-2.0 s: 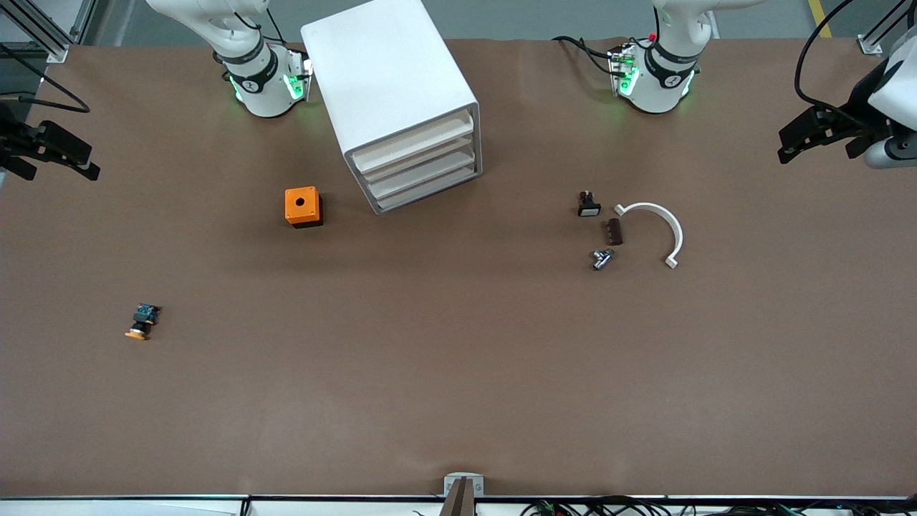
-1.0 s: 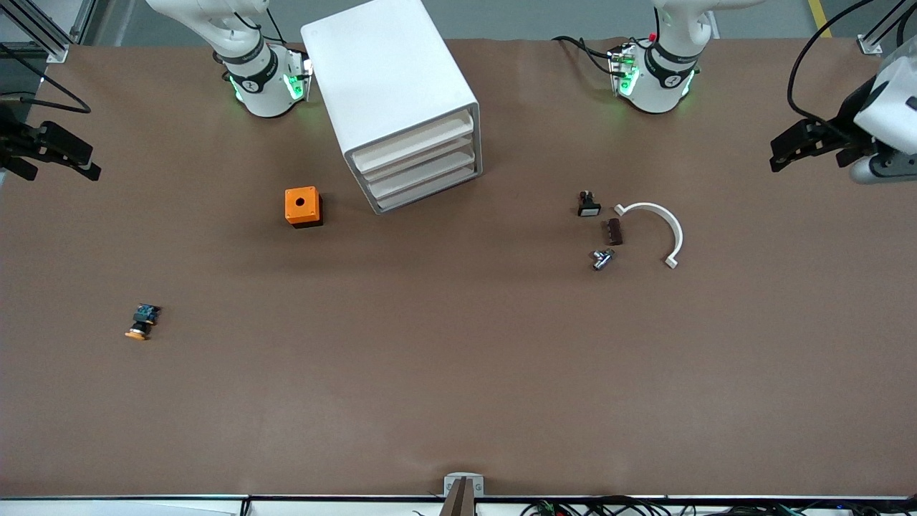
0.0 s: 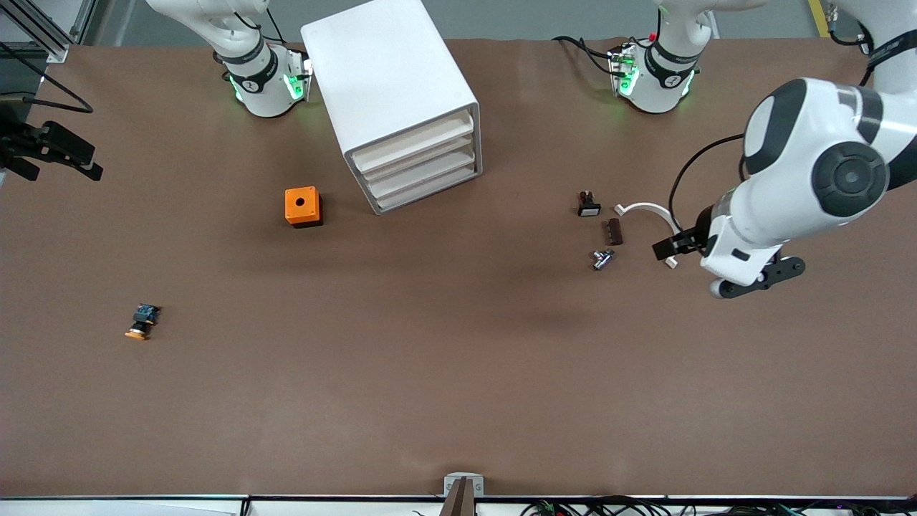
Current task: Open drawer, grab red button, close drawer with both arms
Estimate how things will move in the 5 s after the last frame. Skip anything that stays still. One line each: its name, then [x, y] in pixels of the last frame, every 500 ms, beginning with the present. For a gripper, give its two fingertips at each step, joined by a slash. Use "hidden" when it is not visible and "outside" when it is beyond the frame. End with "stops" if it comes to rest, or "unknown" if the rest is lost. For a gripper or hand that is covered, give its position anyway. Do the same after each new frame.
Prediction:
white drawer: [396, 97] [396, 97] [396, 97] [396, 97] [396, 97] [396, 97] [396, 97] [396, 97] [396, 97] [399, 105] [414, 141]
robot's left gripper: [662, 251]/[708, 234] [613, 263]/[651, 237] [580, 263]/[606, 228] [542, 249]/[555, 208] [506, 231]/[508, 192] [472, 209]/[466, 179] [444, 180]/[438, 160] [438, 173]/[432, 155] [429, 162]/[425, 147] [425, 155]/[424, 150] [446, 196]/[445, 192]
robot's right gripper: [40, 176]/[99, 176] [35, 176]/[94, 176] [33, 176]/[93, 176] [66, 205]/[121, 205] [73, 233]/[124, 235] [75, 231]/[126, 235] [92, 227]/[141, 238] [112, 222]/[160, 236] [117, 220]/[163, 236] [139, 217]/[182, 237] [186, 208]/[227, 233]

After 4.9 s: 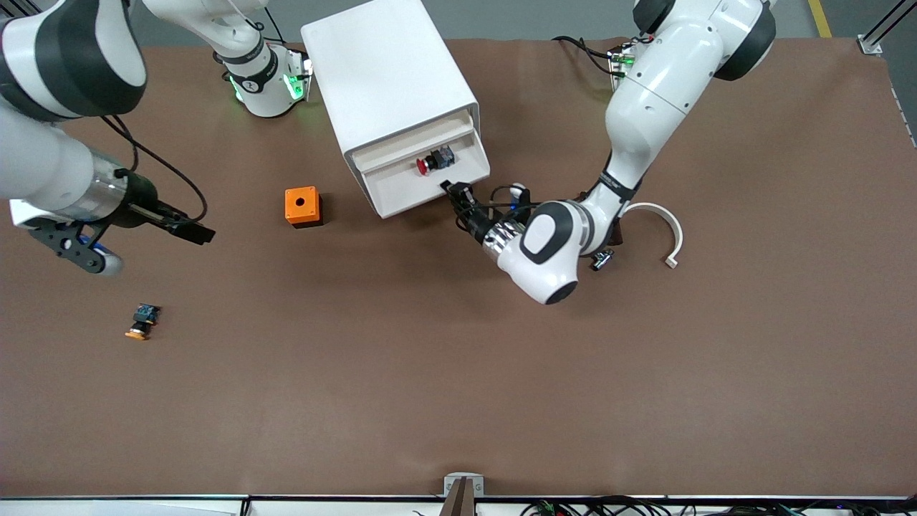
white drawer: [411, 135] [423, 163] stops
red push button with black body: [436, 161] [447, 189] [447, 189] [447, 189] [447, 189] [447, 189] [447, 189] [448, 194] [448, 201] [381, 237] [251, 280]
robot's left gripper: [441, 187]/[440, 183] [452, 224]/[449, 214] [469, 254]/[462, 226] [516, 284]/[508, 253] [549, 301]/[539, 269] [572, 312]/[560, 277] [585, 320]/[579, 279] [570, 315]/[581, 272] [552, 301]/[583, 272] [521, 284]/[559, 266] [472, 270]/[510, 257]
robot's right gripper: [171, 211]/[212, 235] [264, 191]/[302, 221] [356, 170]/[387, 202] [411, 174]/[436, 206] [435, 181]/[456, 212] [440, 176]/[460, 208] [441, 178]/[460, 207] [446, 186]/[456, 202] [453, 190]/[462, 204] [378, 225]/[392, 237] [245, 273]/[263, 281]

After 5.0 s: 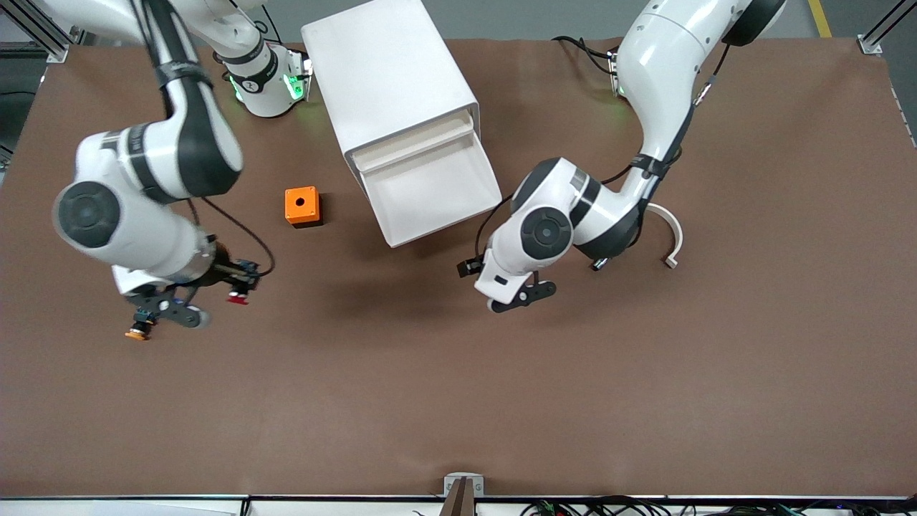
white drawer: [423, 163] [423, 163] [412, 137] [399, 105] [396, 98] stops
red push button with black body: [241, 284] [187, 315] [178, 323] [178, 325] [178, 325] stops
robot's left gripper: [469, 270]/[506, 257] [438, 246]/[475, 234] [418, 218]/[453, 204] [400, 191]/[435, 177] [396, 180]/[430, 165] [406, 199]/[440, 181] [486, 268]/[518, 240] [582, 283]/[616, 252] [666, 262]/[710, 235] [765, 203]/[823, 183] [794, 177]/[856, 164]
robot's right gripper: [236, 276]/[254, 283] [181, 310]/[198, 315] [167, 323]/[182, 328] [172, 322]/[186, 327] [172, 321]/[186, 327] [176, 319]/[191, 325] [163, 316]/[196, 327] [151, 307]/[189, 316] [123, 263]/[169, 270] [94, 219]/[145, 223] [80, 220]/[133, 222]

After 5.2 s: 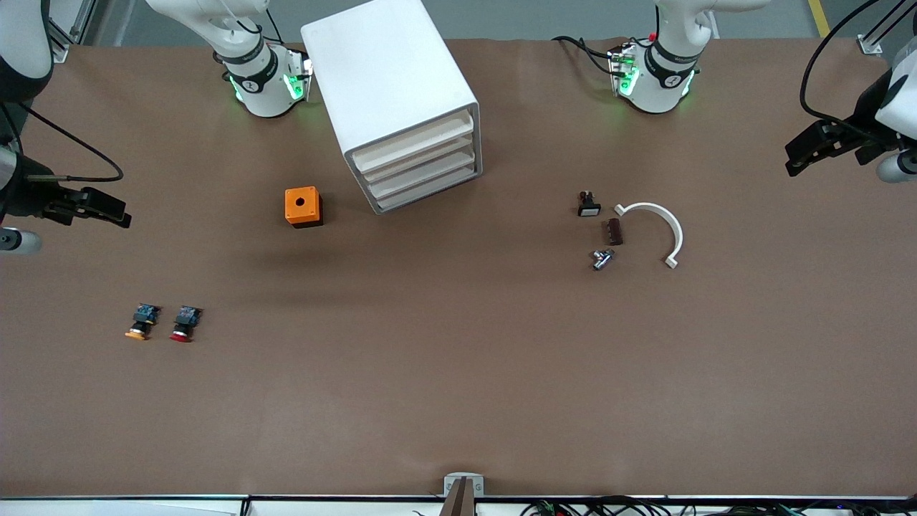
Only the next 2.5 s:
robot's left gripper: [791, 171]/[854, 159] [773, 151]/[833, 142] [769, 137]/[829, 129] [765, 133]/[824, 125] [768, 143]/[828, 135] [771, 160]/[831, 153]
robot's right gripper: [74, 220]/[128, 223] [57, 224]/[112, 228] [32, 209]/[90, 213] [27, 181]/[86, 186] [33, 171]/[91, 175] [38, 170]/[95, 174]

